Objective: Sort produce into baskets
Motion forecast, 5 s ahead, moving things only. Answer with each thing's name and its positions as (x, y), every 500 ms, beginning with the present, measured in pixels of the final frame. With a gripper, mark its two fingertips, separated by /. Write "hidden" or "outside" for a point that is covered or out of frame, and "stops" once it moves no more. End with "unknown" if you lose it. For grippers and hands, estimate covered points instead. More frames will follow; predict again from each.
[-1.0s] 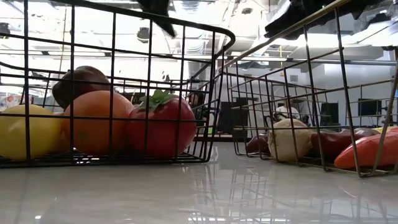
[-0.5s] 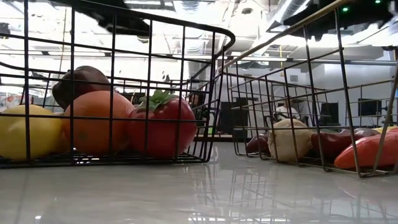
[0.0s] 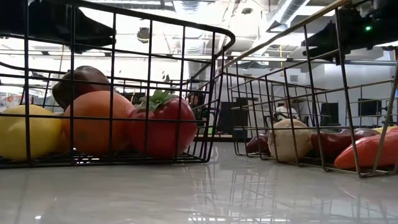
robot's left gripper: (118, 40)/(118, 33) (109, 50)/(107, 40) (109, 64)/(106, 56) (109, 65)/(105, 62) stops
robot's right gripper: (299, 44)/(301, 54) (311, 47)/(311, 59) (307, 71)/(306, 83) stops

